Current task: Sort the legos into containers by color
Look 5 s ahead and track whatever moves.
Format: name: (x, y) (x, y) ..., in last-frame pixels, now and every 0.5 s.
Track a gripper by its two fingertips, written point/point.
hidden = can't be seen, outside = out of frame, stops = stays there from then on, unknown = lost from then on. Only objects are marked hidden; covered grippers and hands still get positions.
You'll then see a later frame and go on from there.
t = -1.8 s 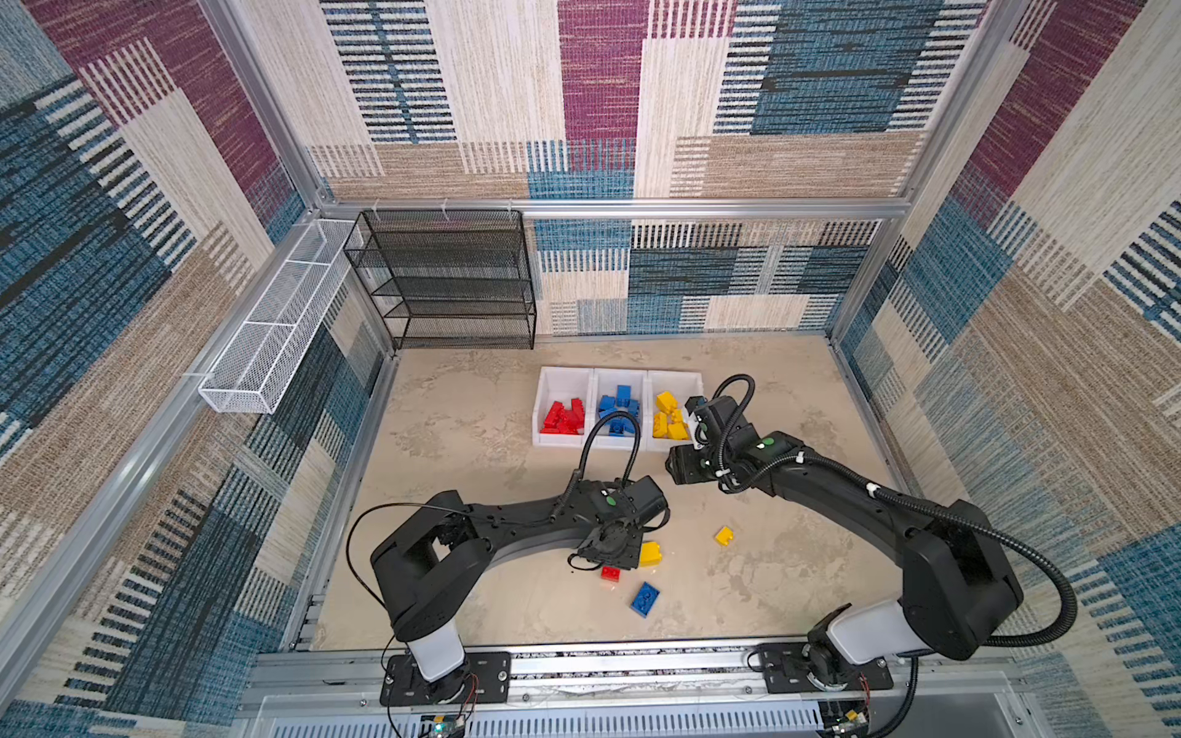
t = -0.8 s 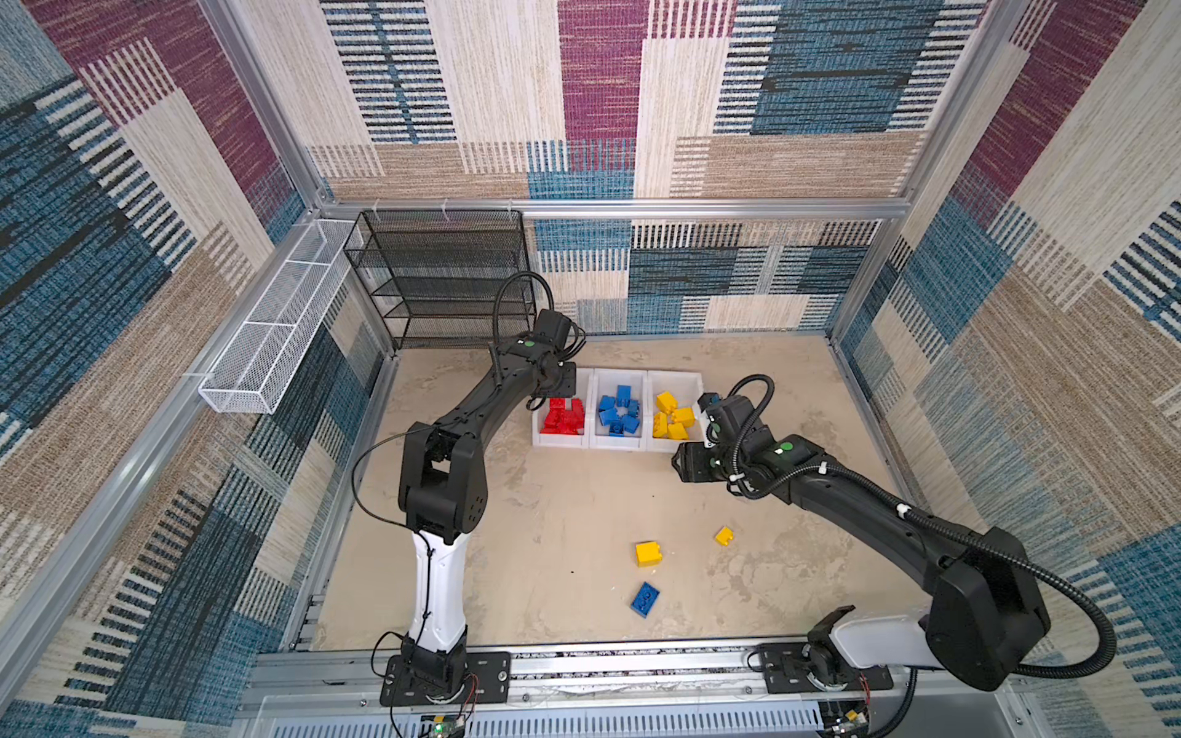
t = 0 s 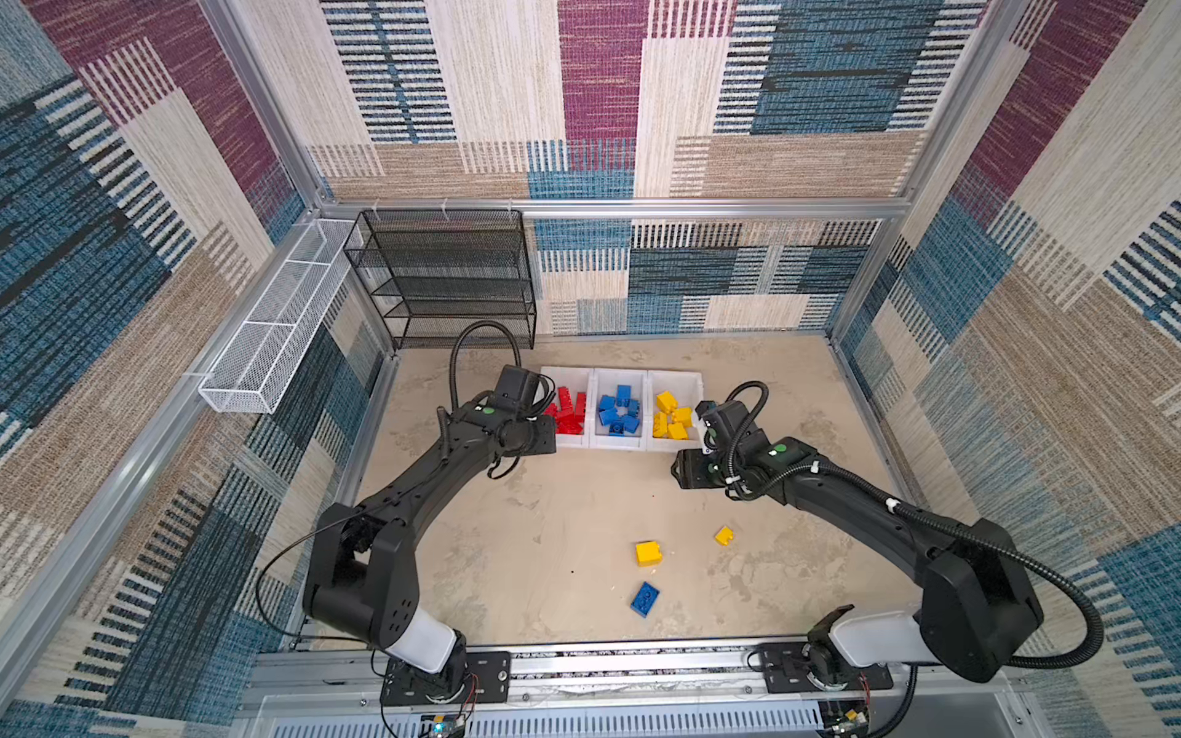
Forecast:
large yellow lego brick: (648, 552) (648, 552) (648, 552) (648, 552) hidden hidden hidden hidden (681, 400) stops
robot's left gripper: (529, 441)/(554, 438) (522, 471)/(546, 465) (516, 472)/(541, 465) (512, 481)/(536, 474) (514, 488)/(538, 480) (516, 490)/(540, 482) (516, 490)/(540, 482) (528, 497)/(552, 490) (540, 505)/(565, 501) (560, 516)/(586, 516) (609, 546)/(635, 557)
robot's right gripper: (672, 471)/(700, 470) (661, 476)/(688, 474) (645, 511)/(672, 504) (638, 545)/(667, 536) (634, 558)/(664, 549) (638, 558)/(658, 552) (636, 481)/(656, 477) (669, 400)/(688, 398) (668, 386)/(695, 384) (680, 394)/(709, 393) (695, 432)/(725, 434)

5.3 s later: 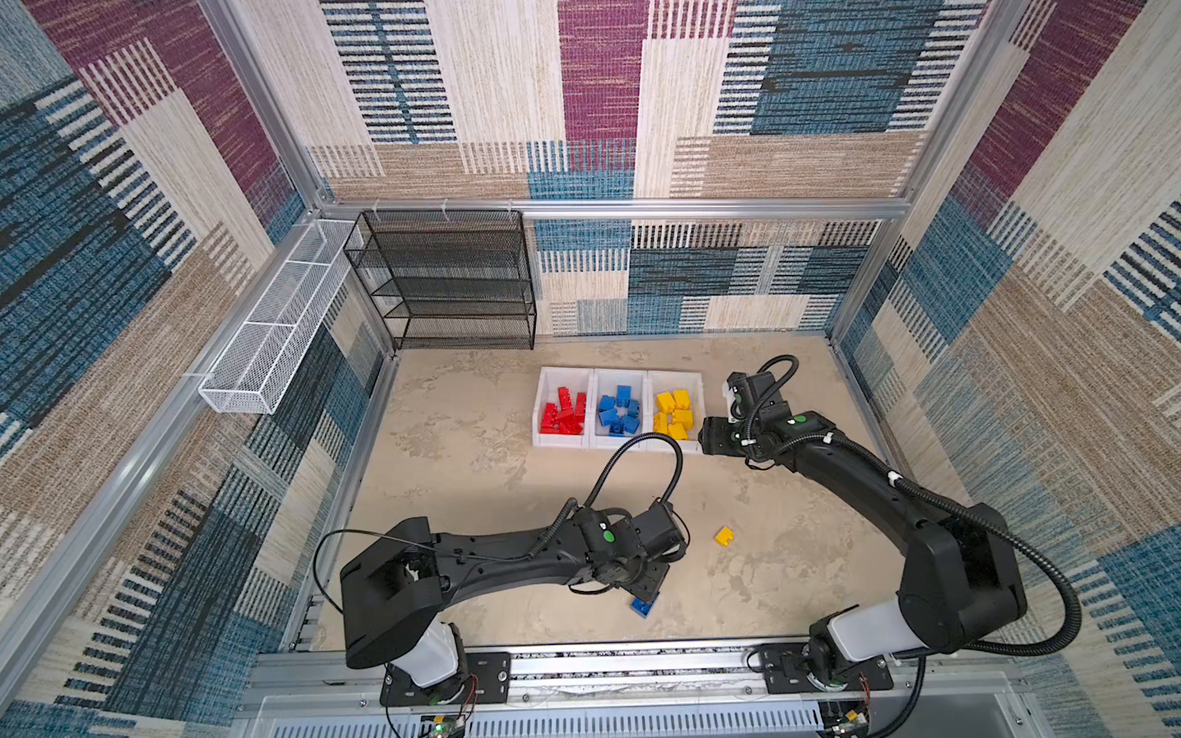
blue lego brick: (644, 598) hidden hidden hidden hidden hidden (620, 408) stops
robot's left gripper: (633, 567)/(658, 583) (638, 585)/(662, 605) (640, 592)/(655, 605) (640, 556)/(653, 565) (627, 426)/(641, 431) (605, 391)/(627, 397) (596, 395)/(620, 401) (574, 448)/(599, 451) (568, 474)/(593, 475) stops
robot's right gripper: (700, 437)/(730, 440) (703, 441)/(734, 444) (705, 442)/(735, 446) (705, 439)/(735, 442) (705, 437)/(735, 441) (707, 445)/(737, 449) (713, 465)/(741, 469) (705, 515)/(733, 520) (709, 527)/(736, 534) (712, 534)/(736, 540) (715, 536)/(732, 540)

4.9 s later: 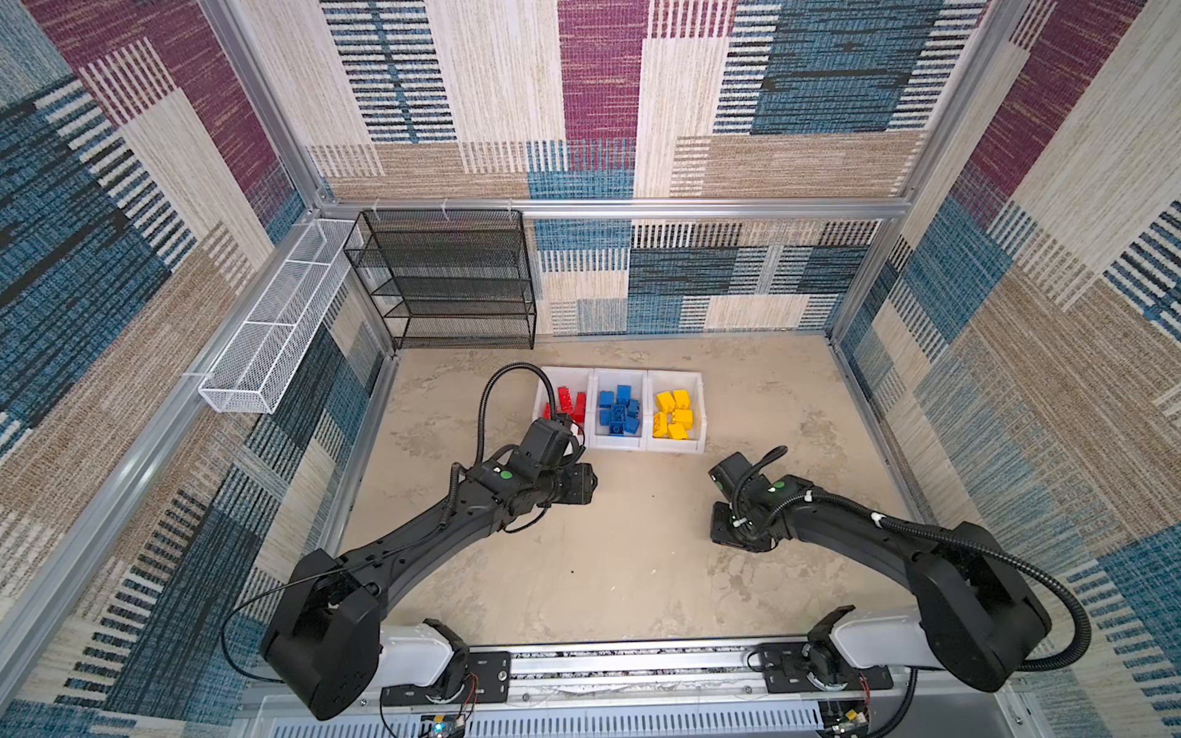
small yellow lego brick: hidden (725, 552) (725, 552) (725, 552) (725, 553) (723, 550) (701, 473) (683, 391) stops
robot's left gripper: (572, 481)/(596, 482) (570, 482)/(595, 483) (564, 483)/(589, 483) (565, 485)/(590, 485) (565, 487)/(591, 486) (565, 488)/(590, 488) (546, 483)/(573, 482) (489, 465)/(522, 461) (436, 465)/(484, 458) (441, 444)/(485, 440) (446, 444)/(490, 441)
robot's right gripper: (715, 536)/(733, 540) (713, 527)/(727, 530) (697, 491)/(717, 493) (707, 540)/(734, 540) (712, 547)/(730, 548) (714, 547)/(727, 548) (678, 412)/(689, 413) (673, 375)/(711, 379) (754, 415)/(803, 419) (768, 435)/(814, 441) (766, 428)/(813, 432)

